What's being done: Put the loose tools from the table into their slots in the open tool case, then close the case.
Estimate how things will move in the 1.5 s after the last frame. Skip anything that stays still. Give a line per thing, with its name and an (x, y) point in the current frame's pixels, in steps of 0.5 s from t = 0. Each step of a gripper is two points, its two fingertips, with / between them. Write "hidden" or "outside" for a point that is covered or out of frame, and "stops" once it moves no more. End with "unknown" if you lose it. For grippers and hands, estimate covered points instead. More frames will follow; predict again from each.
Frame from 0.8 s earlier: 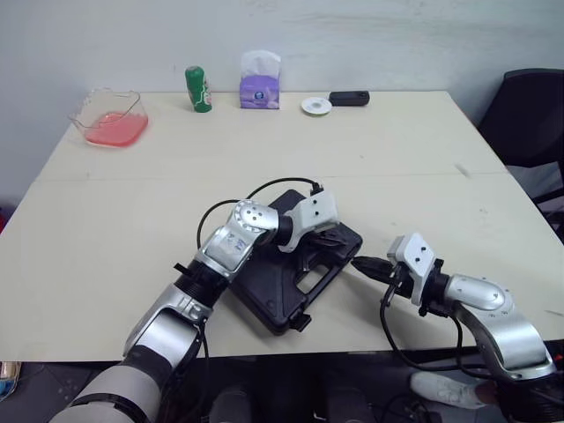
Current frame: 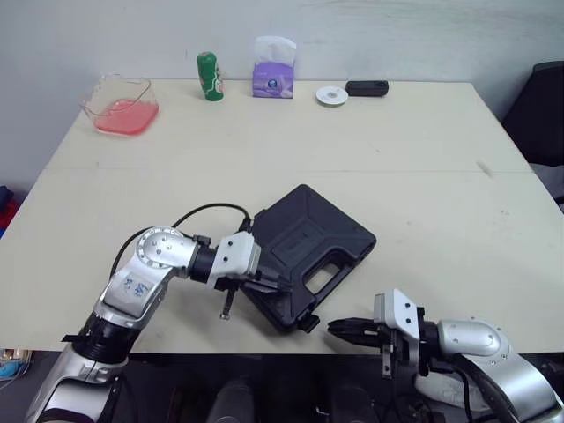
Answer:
black plastic tool case: (298, 256) (298, 257) (295, 259) (286, 256)
right gripper: (328, 330)/(328, 323) (313, 336)/(313, 330) (302, 327)/(303, 321) (294, 321)/(295, 315)

